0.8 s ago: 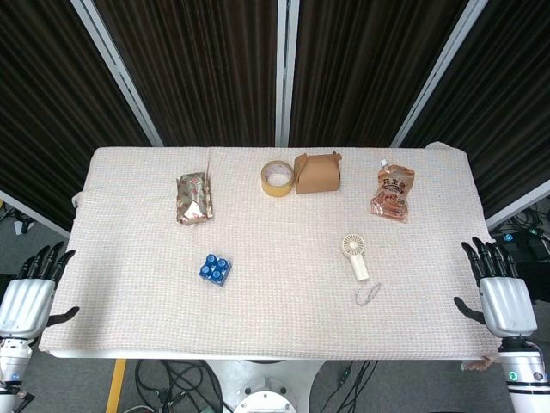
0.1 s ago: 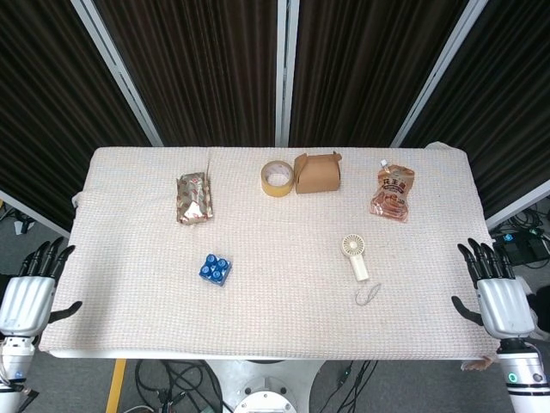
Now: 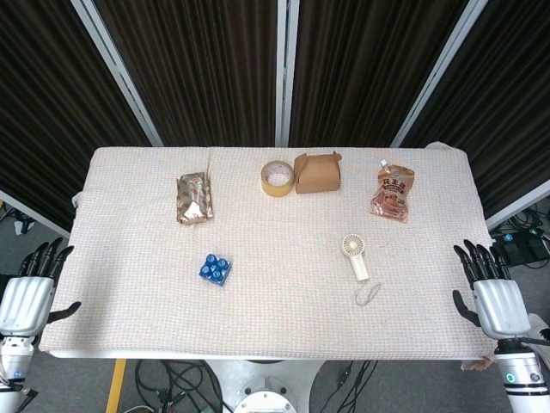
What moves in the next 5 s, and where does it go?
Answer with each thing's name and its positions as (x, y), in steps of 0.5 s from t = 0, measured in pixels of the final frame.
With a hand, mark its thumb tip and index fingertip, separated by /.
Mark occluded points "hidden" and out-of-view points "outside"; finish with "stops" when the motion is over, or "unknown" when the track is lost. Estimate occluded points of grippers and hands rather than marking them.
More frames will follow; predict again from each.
left robot hand: (80, 303)/(73, 247) (83, 307)/(77, 251) (84, 308)/(78, 252) (82, 308)/(75, 252) (77, 308)/(69, 252) stops
right robot hand: (455, 291)/(455, 246) (461, 301)/(450, 250) (450, 297)/(435, 256) (414, 293)/(394, 259) (384, 288)/(365, 258) (377, 285)/(358, 257) (376, 285)/(356, 256) (375, 285)/(357, 256) (374, 287)/(358, 258) (375, 282)/(360, 257) (377, 269)/(362, 244)

